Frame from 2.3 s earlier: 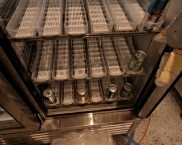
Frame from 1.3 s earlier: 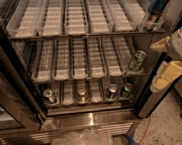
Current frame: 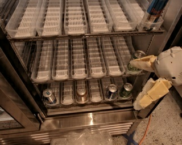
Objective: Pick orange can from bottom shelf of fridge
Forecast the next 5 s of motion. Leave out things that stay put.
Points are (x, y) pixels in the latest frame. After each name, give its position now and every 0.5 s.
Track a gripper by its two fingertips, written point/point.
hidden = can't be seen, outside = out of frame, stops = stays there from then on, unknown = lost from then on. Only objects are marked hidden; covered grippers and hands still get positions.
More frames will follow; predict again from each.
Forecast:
white gripper with yellow fingers: (130, 62)/(135, 108) (127, 68)/(132, 115) (117, 83)/(122, 133) (114, 85)/(120, 134) (110, 92)/(110, 139) (105, 98)/(101, 143) (105, 97)/(96, 142) (105, 98)/(92, 141) (108, 100)/(90, 139) (109, 101)/(87, 137) (106, 100)/(81, 133)

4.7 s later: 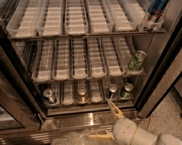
white gripper with yellow fingers: (108, 100)/(86, 137) (106, 100)/(81, 132) (107, 101)/(82, 130) (108, 105)/(83, 130) (108, 109)/(82, 130) (106, 107)/(80, 128) (100, 104)/(74, 121) (93, 100)/(67, 117) (92, 98)/(66, 114) (94, 94)/(68, 108) (96, 90)/(69, 101)

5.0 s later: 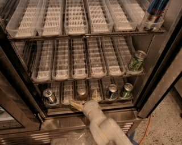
white gripper with yellow fingers: (96, 90)/(69, 101) (97, 91)/(71, 101) (99, 92)/(74, 101) (97, 91)/(72, 100) (94, 90)/(69, 99) (92, 89)/(73, 96) (90, 89)/(76, 93) (90, 89)/(76, 93) (88, 90)/(75, 93) stops

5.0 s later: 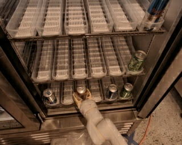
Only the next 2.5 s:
orange can: (82, 93) (82, 92) (84, 93) (86, 98) (88, 102) (91, 107)
white gripper with yellow fingers: (88, 90)/(74, 94) (88, 89)/(74, 93) (90, 91)/(76, 95) (92, 95)/(78, 100) (94, 100)/(80, 104) (97, 105)/(82, 108)

